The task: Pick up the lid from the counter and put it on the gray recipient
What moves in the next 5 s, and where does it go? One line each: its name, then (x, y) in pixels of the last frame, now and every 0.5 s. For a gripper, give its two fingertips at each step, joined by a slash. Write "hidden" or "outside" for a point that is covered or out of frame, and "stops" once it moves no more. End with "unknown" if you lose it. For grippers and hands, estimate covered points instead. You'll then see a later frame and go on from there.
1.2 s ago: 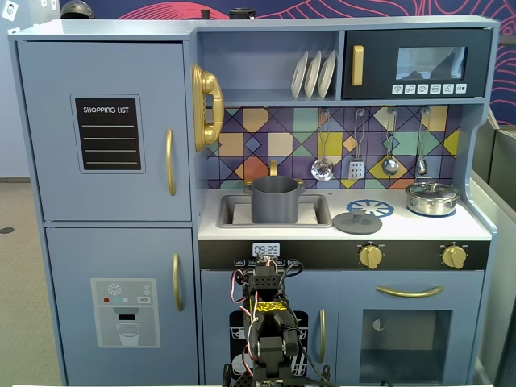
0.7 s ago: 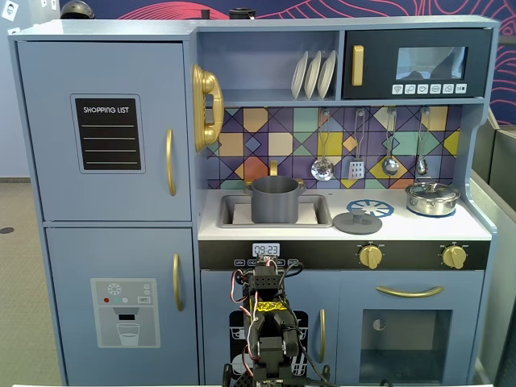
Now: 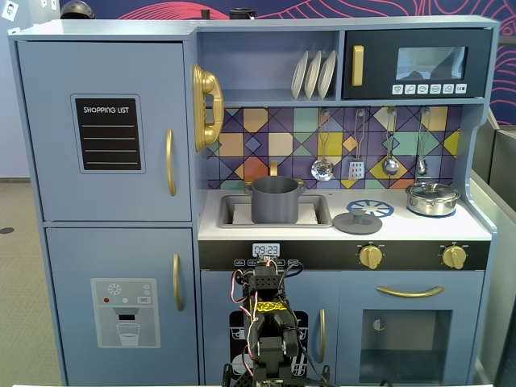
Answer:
gray lid: (357, 222) (357, 222) (357, 222) (358, 222) (358, 222) (359, 222) (361, 218) (363, 214) (327, 193) (282, 173) (280, 177)
black robot gripper: (264, 269)/(270, 269) (268, 248)/(274, 248) (306, 217)/(316, 220) (335, 207)/(348, 212) (343, 210)/(357, 214) (351, 213)/(367, 216) (355, 210)/(368, 212) (358, 205)/(367, 206) (322, 184)/(331, 185) (278, 164)/(287, 165) (275, 168)/(285, 168)

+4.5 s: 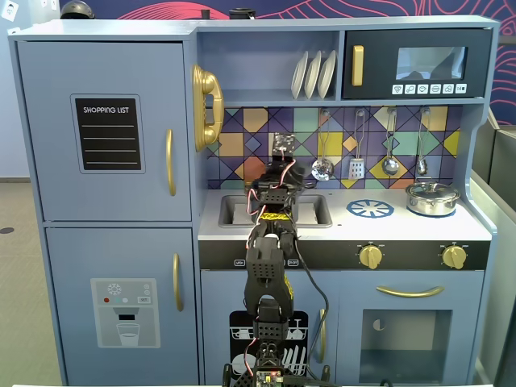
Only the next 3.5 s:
gray lid: (282, 173) (280, 177) (277, 180) stops
black robot gripper: (278, 164)/(287, 165) (275, 168)/(285, 168) (272, 171)/(282, 171) (269, 173)/(281, 173) (267, 173)/(282, 174) (267, 204)/(278, 205) (270, 257)/(277, 257) (270, 270)/(275, 270)

